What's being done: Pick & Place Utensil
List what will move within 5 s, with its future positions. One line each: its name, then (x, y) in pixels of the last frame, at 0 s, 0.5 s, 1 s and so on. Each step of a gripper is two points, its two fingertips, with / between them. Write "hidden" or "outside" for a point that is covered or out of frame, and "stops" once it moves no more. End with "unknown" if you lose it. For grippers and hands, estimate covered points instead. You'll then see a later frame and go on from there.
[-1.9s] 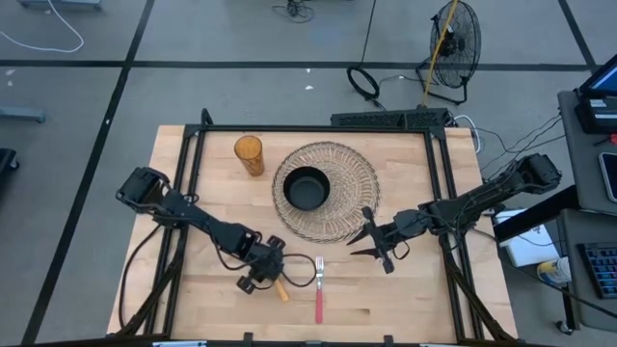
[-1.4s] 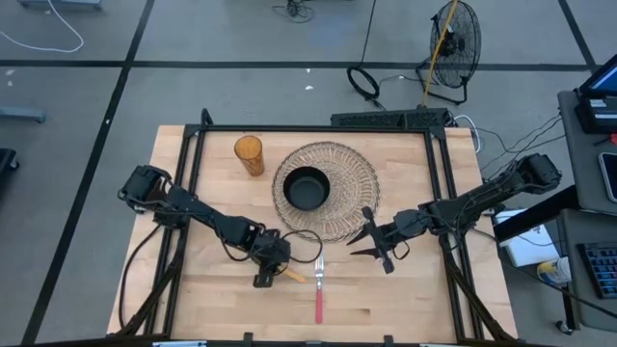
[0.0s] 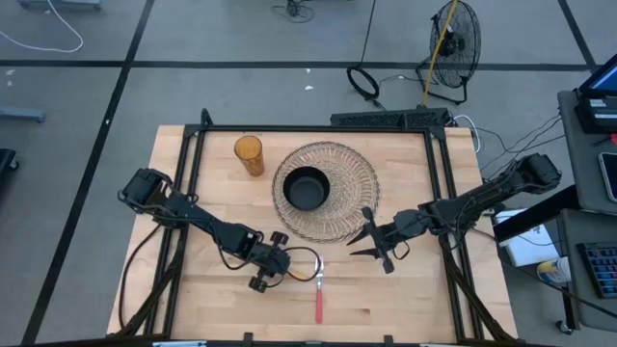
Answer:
spoon with orange handle: (281, 266) (283, 266) (285, 266) (287, 266) (288, 264) (290, 262) (290, 261) (290, 261) (290, 260) (286, 254) (286, 244)
robot's left gripper: (283, 266)/(281, 269) (286, 265)/(285, 267) (288, 265)/(288, 266) (289, 262)/(286, 268) (291, 259)/(287, 270) (287, 261)/(286, 263) (288, 258)/(287, 261) (288, 259)/(288, 262) (288, 259)/(287, 262) (289, 255)/(288, 258) (295, 237)/(294, 238)

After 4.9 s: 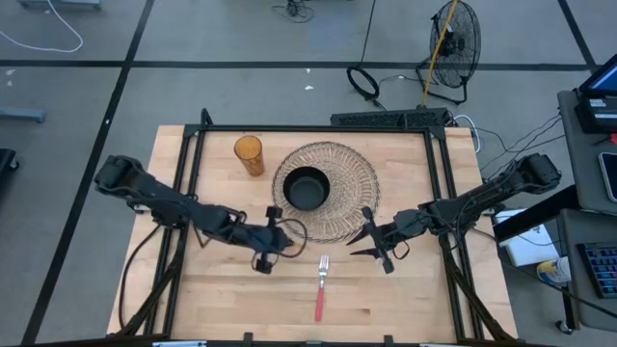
spoon with orange handle: (279, 241) (314, 255) (315, 256) (315, 256) (315, 256) (315, 256) (313, 255) (301, 258) (287, 263) stops
robot's left gripper: (293, 241)/(293, 242) (297, 235)/(296, 239) (307, 236)/(306, 244) (310, 242)/(308, 250) (314, 251)/(313, 259) (315, 252)/(314, 259) (316, 254)/(315, 262) (305, 256)/(304, 260) (281, 263)/(281, 268) (278, 259)/(278, 264) (287, 253)/(285, 267)

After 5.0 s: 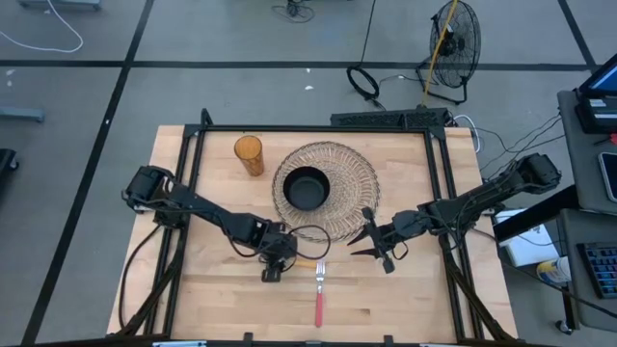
spoon with orange handle: (286, 262) (288, 261) (289, 259) (290, 256) (290, 253) (285, 248) (282, 246) (283, 246) (292, 233) (313, 201) (317, 173)
robot's left gripper: (287, 253)/(285, 267) (297, 253)/(295, 267) (292, 256)/(290, 265) (285, 254)/(285, 258) (286, 251)/(286, 253) (288, 245)/(288, 247) (288, 246)/(288, 249) (295, 249)/(295, 253) (303, 227)/(303, 232) (315, 197)/(317, 201) (318, 168)/(320, 172)

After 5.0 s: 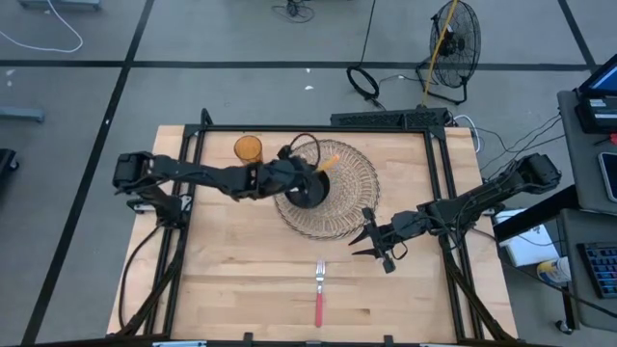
spoon with orange handle: (317, 173) (319, 172) (318, 171) (317, 170) (317, 170) (315, 184) stops
robot's left gripper: (318, 168)/(320, 172) (322, 164)/(324, 168) (322, 163)/(325, 167) (322, 163)/(325, 167) (322, 164)/(324, 167) (319, 161)/(325, 169) (323, 164)/(328, 173) (309, 178)/(312, 190) (284, 212)/(283, 225) (268, 223)/(269, 236) (263, 228)/(265, 241)
robot's right gripper: (352, 253)/(349, 245) (353, 254)/(350, 246) (353, 254)/(350, 246) (353, 253)/(350, 246) (353, 253)/(350, 246) (353, 253)/(350, 246) (353, 253)/(350, 246) (353, 253)/(350, 246) (352, 253)/(349, 246) (342, 270)/(338, 262) (325, 298)/(320, 291)

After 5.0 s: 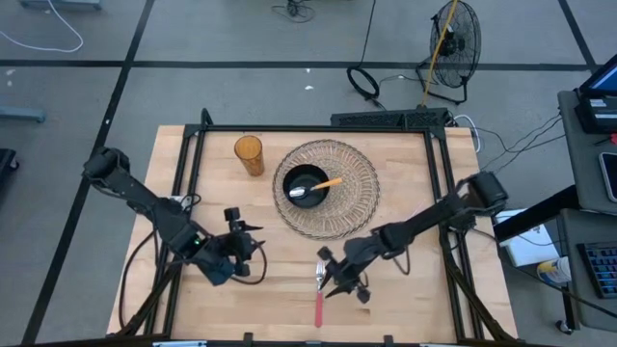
fork with red handle: (319, 293) (319, 291) (319, 289) (320, 286) (325, 279) stops
robot's right gripper: (325, 298)/(320, 291) (317, 307)/(312, 301) (320, 301)/(315, 295) (322, 289)/(318, 283) (325, 282)/(321, 275) (319, 288)/(315, 282) (318, 291)/(314, 284) (319, 284)/(317, 280) (321, 283)/(320, 280) (317, 284)/(316, 282) (314, 283)/(313, 280)

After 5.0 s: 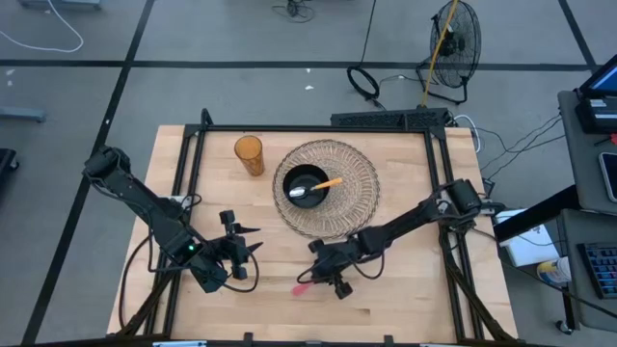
fork with red handle: (321, 277) (308, 247) (299, 217) (307, 187) (313, 162) (307, 159) (308, 157) (307, 158) (304, 160) (299, 163) (294, 168)
robot's right gripper: (314, 283)/(313, 280) (304, 261)/(303, 258) (288, 214)/(288, 211) (291, 183)/(291, 179) (310, 155)/(311, 152) (302, 151)/(304, 149) (304, 150)/(306, 149) (302, 153)/(304, 152) (297, 159)/(299, 157) (295, 155)/(297, 153) (289, 162)/(291, 160)

